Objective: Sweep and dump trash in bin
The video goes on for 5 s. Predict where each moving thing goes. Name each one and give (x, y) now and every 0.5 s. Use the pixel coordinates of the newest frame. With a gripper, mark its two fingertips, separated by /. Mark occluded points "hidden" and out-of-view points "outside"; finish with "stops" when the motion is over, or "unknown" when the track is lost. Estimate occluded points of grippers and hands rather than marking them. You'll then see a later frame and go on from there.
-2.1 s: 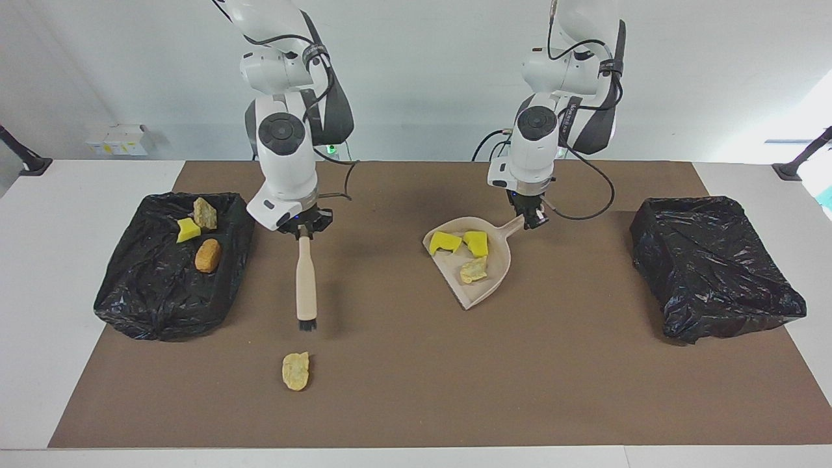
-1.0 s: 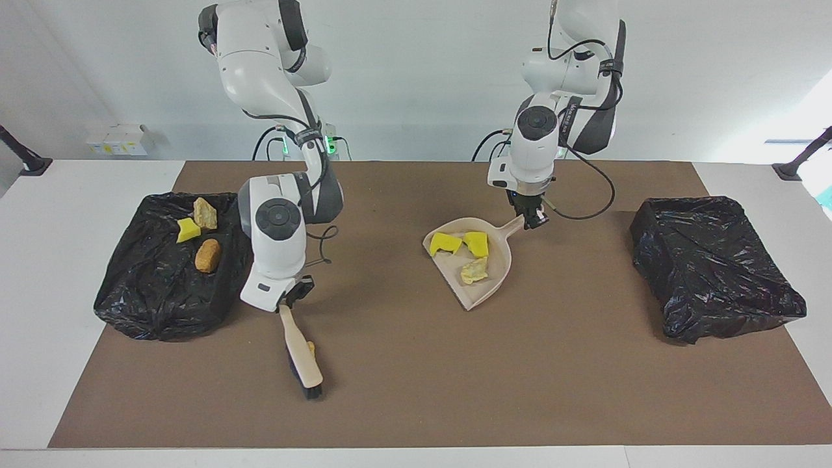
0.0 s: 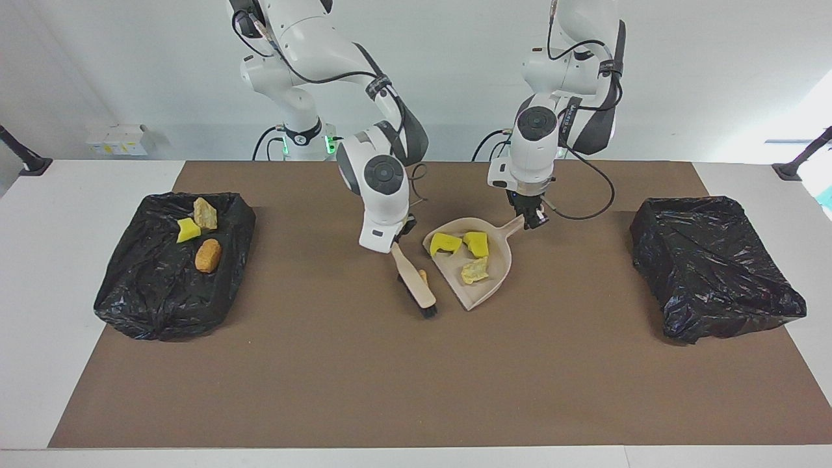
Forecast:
beige hand brush: (413, 278) (442, 250) (440, 227) (424, 201) (439, 200) stops
beige dustpan: (472, 259) (472, 259) (486, 265) (554, 271) (654, 250) (702, 229) (742, 217) (767, 220) (780, 217) (774, 215) (772, 220)
bread piece: (419, 279) (456, 258) (476, 260) (539, 269) (637, 250) (686, 228) (713, 222) (707, 242) (693, 257) stops
bread piece: (473, 270) (474, 270) (504, 276) (580, 280) (681, 258) (729, 238) (754, 235) (745, 259) (712, 275) (705, 278) (705, 278)
yellow sponge piece: (445, 242) (455, 238) (478, 242) (536, 251) (629, 231) (676, 210) (710, 200) (725, 207) (725, 208) (700, 219) (689, 225)
yellow sponge piece: (476, 242) (480, 243) (498, 253) (564, 258) (659, 236) (707, 215) (741, 208) (755, 222) (754, 228) (735, 231) (722, 243)
robot's left gripper: (520, 220)/(528, 228) (521, 221)/(528, 229) (543, 230)/(552, 237) (590, 216)/(602, 222) (694, 191)/(708, 196) (767, 158)/(781, 165) (823, 151)/outside outside outside outside outside
robot's right gripper: (402, 225)/(410, 221) (419, 204)/(427, 199) (397, 174)/(406, 170) (415, 162)/(424, 161) (430, 174)/(438, 174) (421, 166)/(448, 165) (390, 156)/(425, 153) (335, 158)/(374, 150) (257, 167)/(301, 161) (203, 178)/(251, 177) (195, 176)/(241, 179)

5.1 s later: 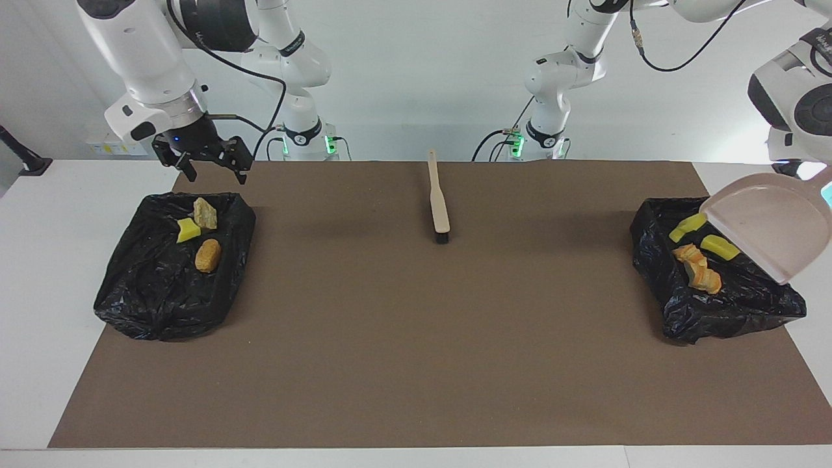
beige dustpan: (772, 221) (755, 257) (673, 270) (552, 290) (466, 305) (450, 307) (440, 309) stops
robot's left gripper: outside (775, 180)/(794, 184) (640, 200)/(655, 204) (548, 215)/(561, 219) (466, 242)/(478, 244) (446, 245)/(458, 247) (439, 250)/(451, 252) (431, 251)/(458, 254) (456, 241)/(493, 243) (511, 224)/(550, 228) (578, 206)/(618, 213)

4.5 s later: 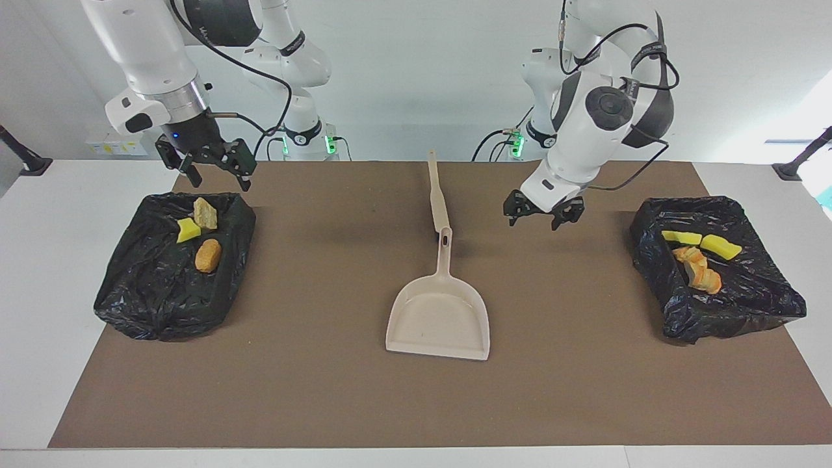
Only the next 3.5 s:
robot's left gripper: (515, 223)/(554, 227) (581, 205)/(622, 211) (617, 168)/(659, 172) (626, 135)/(671, 138) (626, 140)/(670, 143) (632, 147)/(677, 149) stops

